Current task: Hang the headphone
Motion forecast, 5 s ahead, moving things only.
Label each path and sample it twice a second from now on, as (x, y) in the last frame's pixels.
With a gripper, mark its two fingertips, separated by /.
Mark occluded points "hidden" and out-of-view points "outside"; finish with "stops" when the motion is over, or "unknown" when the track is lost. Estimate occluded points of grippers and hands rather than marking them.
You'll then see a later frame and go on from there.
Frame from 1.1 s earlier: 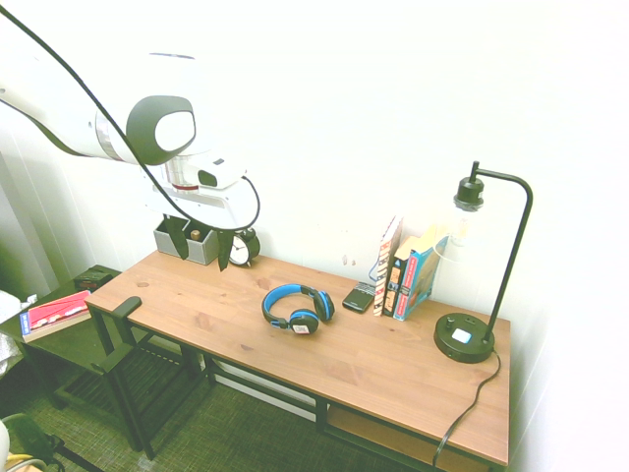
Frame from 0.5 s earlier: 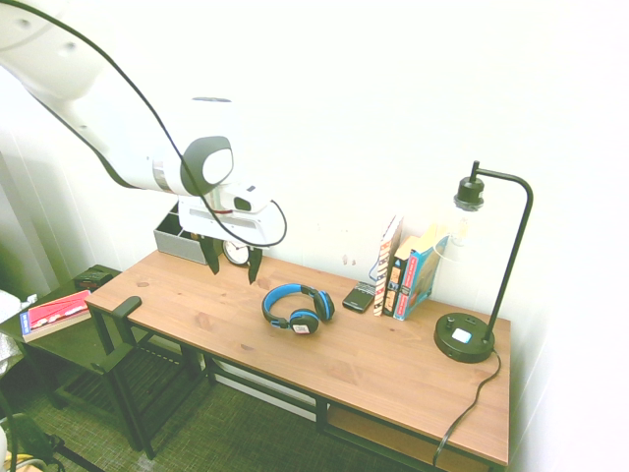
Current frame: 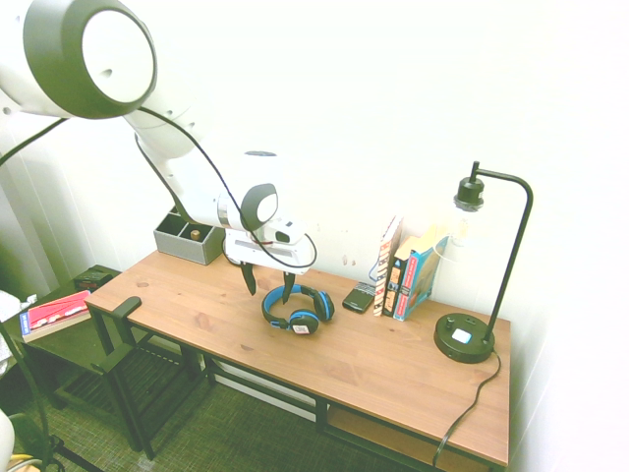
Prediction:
blue and black headphones: (299, 309) (299, 309) (298, 307) (297, 305) (297, 303) (221, 316) (144, 328) (97, 353) (96, 373) (97, 387) (117, 383)
gripper: (286, 300)/(256, 292) (292, 303)/(264, 295) (284, 303)/(265, 297) (280, 303)/(270, 300) (269, 280)/(268, 279) (211, 235)/(210, 234) (109, 292)/(108, 292) (58, 343)/(57, 342) (68, 361)/(67, 361) (70, 370)/(69, 370) (73, 369)/(64, 368)

